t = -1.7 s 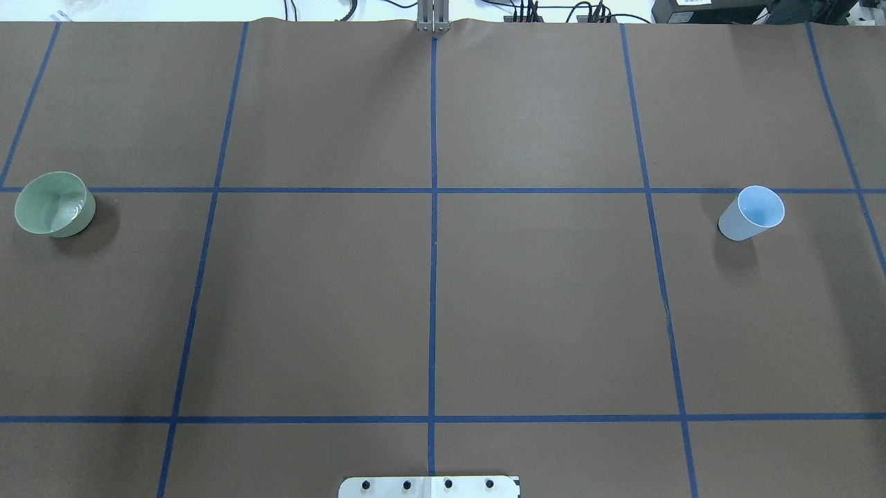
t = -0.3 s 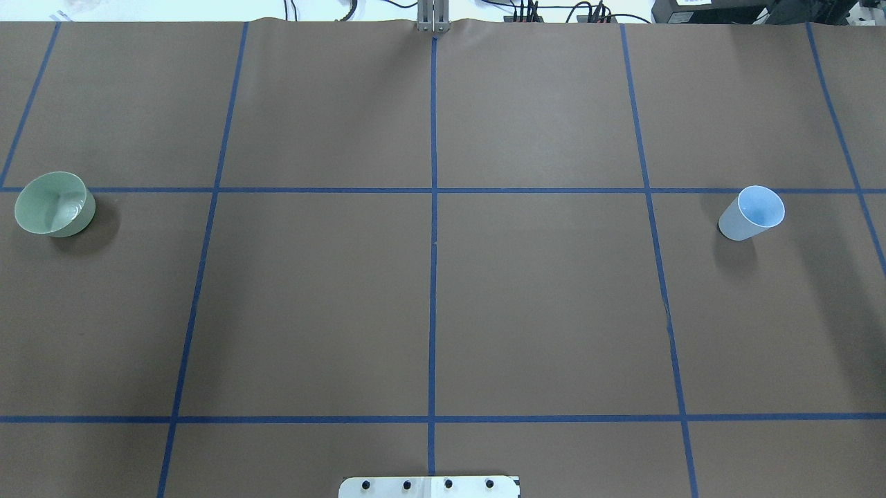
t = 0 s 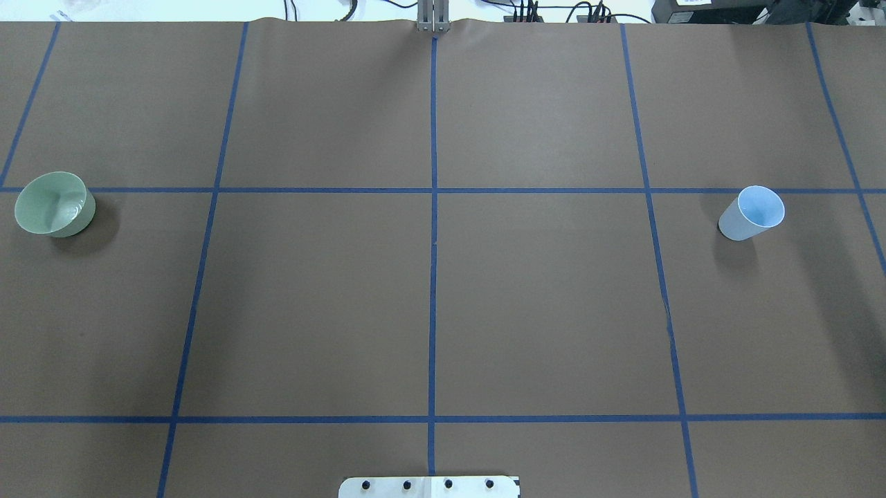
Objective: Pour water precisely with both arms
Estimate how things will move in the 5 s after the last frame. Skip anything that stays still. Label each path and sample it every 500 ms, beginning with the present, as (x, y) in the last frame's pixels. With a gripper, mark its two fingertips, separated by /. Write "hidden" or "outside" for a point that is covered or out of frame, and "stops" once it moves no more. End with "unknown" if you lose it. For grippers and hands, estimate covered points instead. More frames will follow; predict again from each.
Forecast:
pale green bowl: (55, 205) (55, 205) (55, 205) (55, 205) (55, 205) (55, 205) (55, 205) (61, 205) (95, 196) (161, 174) (261, 170)
robot's left gripper: outside outside outside outside outside/(15, 189) outside/(38, 190) (9, 194)/(48, 199) (34, 201)/(40, 202) (65, 194)/(66, 194) (138, 170)/(139, 170) (235, 167)/(236, 167)

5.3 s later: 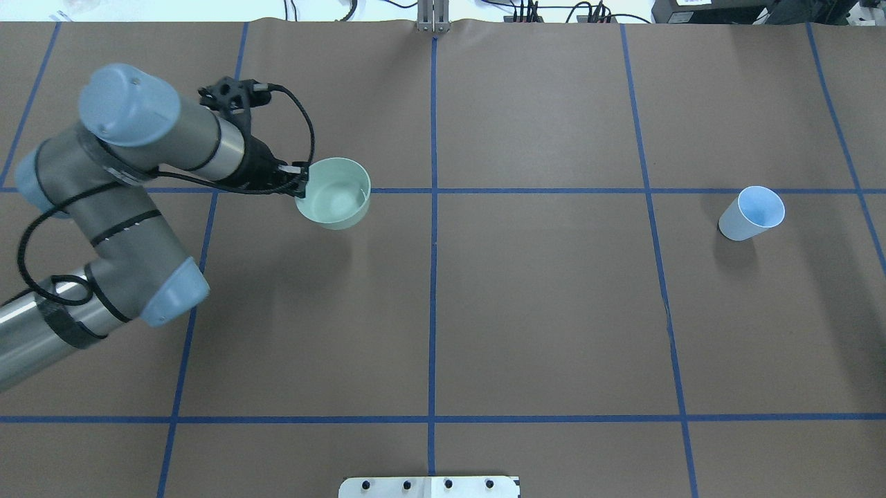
pale green bowl: (334, 194) (399, 239) (418, 252) (426, 254) stops
robot's left gripper: (305, 194)/(306, 194) (372, 240)/(372, 240) (388, 250)/(389, 250) (397, 251)/(411, 251) (370, 233)/(422, 232) (261, 210)/(315, 218) (81, 166)/(133, 187) outside outside outside outside
robot's right gripper: outside outside outside outside outside outside (854, 153)/outside (740, 181)/(800, 190) (682, 214)/(740, 226) (703, 219)/(758, 236) (715, 214)/(767, 235)

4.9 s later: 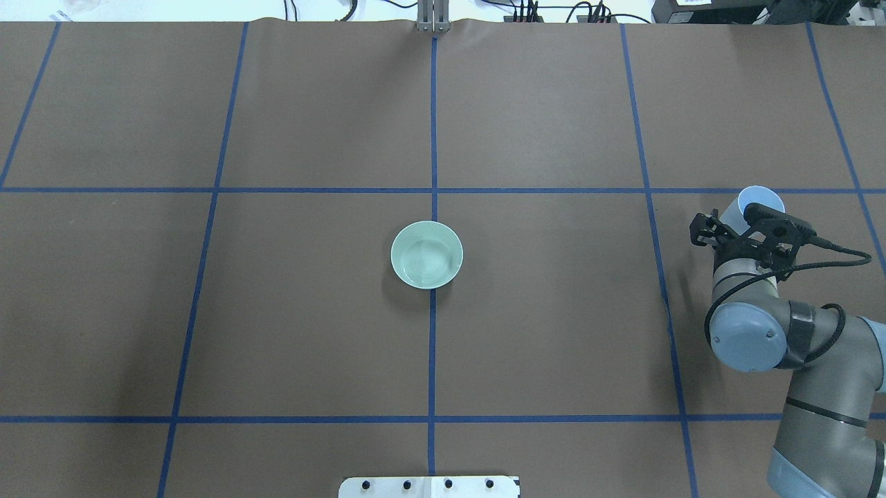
light blue cup: (752, 213) (752, 213) (752, 213) (752, 213) (757, 211) (766, 208) (766, 200) (731, 183) (656, 179) (592, 186) (558, 214)
robot's right gripper: (714, 215)/(766, 235) (716, 213)/(767, 233) (726, 207)/(777, 229) (732, 200)/(782, 222) (735, 199)/(785, 221) (746, 197)/(786, 215) (750, 191)/(790, 206) (710, 174)/(751, 187) (626, 169)/(667, 175) (561, 189)/(601, 179) (524, 240)/(554, 215)

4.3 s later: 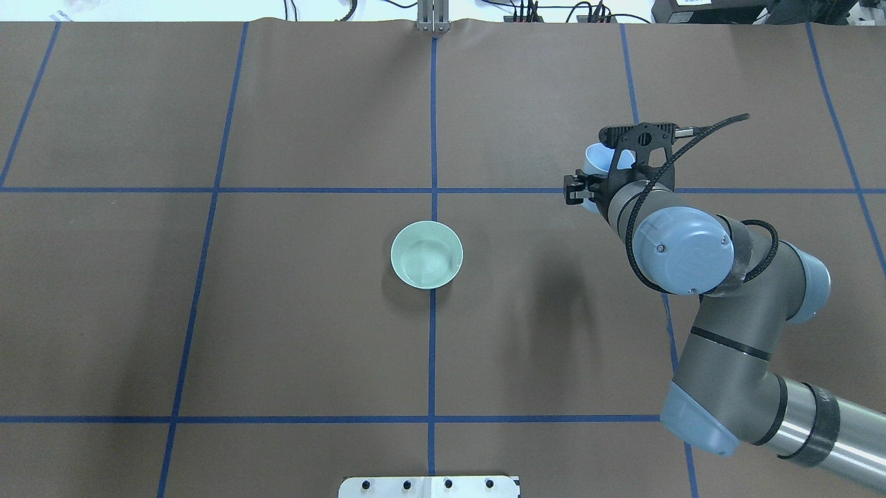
light blue cup: (602, 177) (568, 205) (534, 234) (500, 262) (476, 270) (463, 273) (454, 276) (448, 276) (445, 274) (436, 264) (434, 231)
robot's right gripper: (578, 178)/(620, 174) (532, 223)/(565, 200) (512, 268)/(538, 239) (479, 275)/(509, 248) (459, 282)/(492, 258) (441, 281)/(475, 259) (436, 287)/(471, 266) (433, 290)/(469, 269) (433, 292)/(470, 272) (416, 279)/(453, 260) (410, 240)/(450, 225)

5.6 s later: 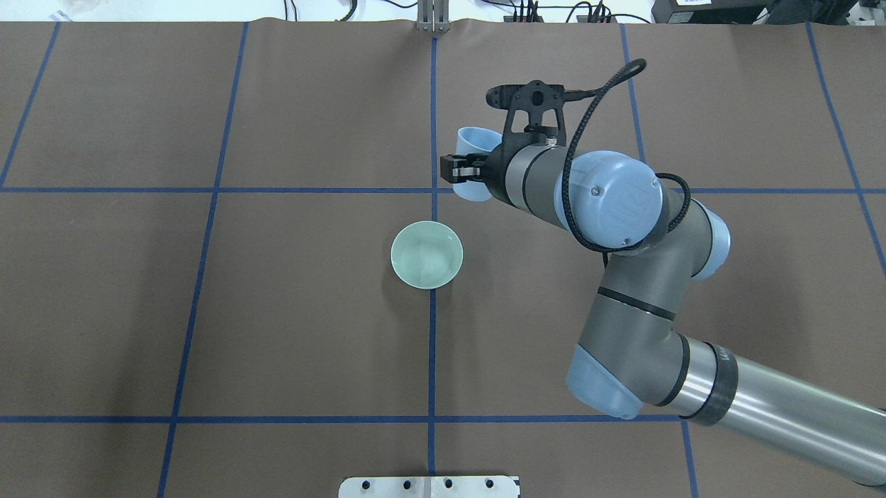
light blue cup: (478, 163) (587, 165) (696, 167) (762, 195) (771, 212) stops
robot's right gripper: (451, 163)/(493, 161) (557, 140)/(599, 144) (669, 153)/(709, 161) (739, 188)/(779, 194) (747, 207)/(787, 211) (738, 206)/(792, 212) (774, 187)/(829, 191) (789, 158)/(843, 160) (836, 148)/outside outside outside

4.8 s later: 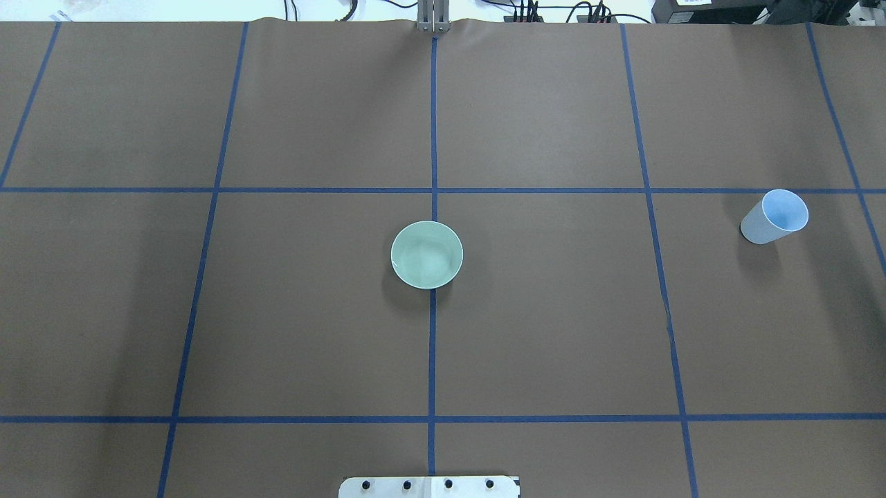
robot's left gripper: outside outside outside outside outside outside outside outside outside outside/(18, 140) (156, 182)/(208, 176)

